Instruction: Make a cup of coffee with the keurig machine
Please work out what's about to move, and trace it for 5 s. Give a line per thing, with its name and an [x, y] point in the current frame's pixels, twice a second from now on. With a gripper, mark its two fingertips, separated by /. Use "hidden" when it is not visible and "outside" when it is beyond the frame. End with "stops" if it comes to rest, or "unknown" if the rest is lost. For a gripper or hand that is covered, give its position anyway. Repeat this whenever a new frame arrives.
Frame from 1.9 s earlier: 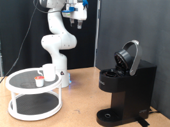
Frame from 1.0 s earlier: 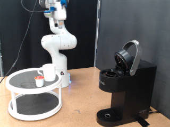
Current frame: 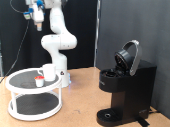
gripper: [36, 29]/[38, 30] [33, 30]/[35, 31] [34, 36]/[38, 39] [34, 48]/[41, 51] [34, 53]/[42, 56] [35, 63]/[44, 66] [35, 71]/[44, 75] [35, 75]/[44, 79] [35, 77]/[44, 82] [36, 79]/[43, 83] [38, 79]/[43, 81]

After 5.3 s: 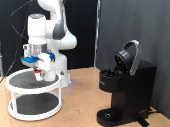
white coffee pod with red top: [39, 75] [38, 69] [56, 58] [69, 52] [79, 47] [87, 45] [96, 43] [103, 43] [105, 48] [108, 54] [109, 60]
gripper: [37, 73]/[41, 75] [36, 67]/[40, 69] [53, 58]/[57, 58] [62, 54]/[66, 54] [76, 47]/[80, 47] [87, 45]/[91, 45] [93, 42]/[97, 43] [101, 39]/[105, 40] [103, 40]/[107, 41] [106, 51]/[110, 53] [106, 59]/[110, 61]

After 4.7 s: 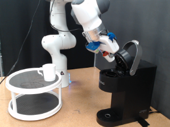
white coffee pod with red top: [109, 57] [110, 63] [111, 69] [111, 74] stops
gripper: [106, 55]/[110, 56] [106, 62]/[110, 64] [107, 68]/[111, 70] [107, 69]/[113, 72] [105, 62]/[114, 65] [104, 57]/[112, 59] [107, 46]/[114, 47] [105, 37]/[112, 38] [110, 30]/[119, 30] [122, 27]/[132, 28] [133, 29]/[143, 30]

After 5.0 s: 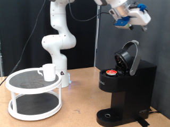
coffee machine lid with silver handle: [128, 58] [128, 58] [128, 58] [128, 58] [127, 58] [124, 59] [120, 62] [117, 67] [117, 70] stops
gripper: [133, 29]/[143, 30] [143, 33]/[154, 34] [145, 34]/[157, 35] [141, 39]/[144, 40] [138, 42]/[138, 42] [130, 42]/[130, 42] [117, 47]/[117, 47] [106, 58]/[106, 58] [104, 69]/[104, 69] [106, 68]/[106, 68] [113, 58]/[113, 58]

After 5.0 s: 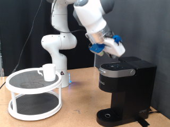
gripper: [113, 58]/[113, 58] [111, 56]/[111, 56] [107, 52]/[107, 52] [102, 51]/[102, 51] [93, 48]/[93, 48] [83, 45]/[83, 45] [75, 42]/[75, 42] [62, 40]/[62, 40] [56, 41]/[56, 41] [44, 44]/[44, 44] [38, 48]/[38, 48]

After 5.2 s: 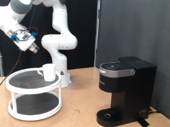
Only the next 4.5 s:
white mug: [49, 72] [49, 72] [49, 72] [49, 72] [49, 70] [49, 65] [49, 60] [60, 64] [70, 67] [80, 71]
gripper: [37, 51]/[37, 51] [37, 61]/[35, 65] [40, 67]/[38, 72] [42, 68]/[40, 72] [41, 70]/[40, 71] [42, 66]/[42, 66] [42, 59]/[42, 59] [53, 65]/[53, 65] [67, 67]/[67, 67] [72, 69]/[72, 69]

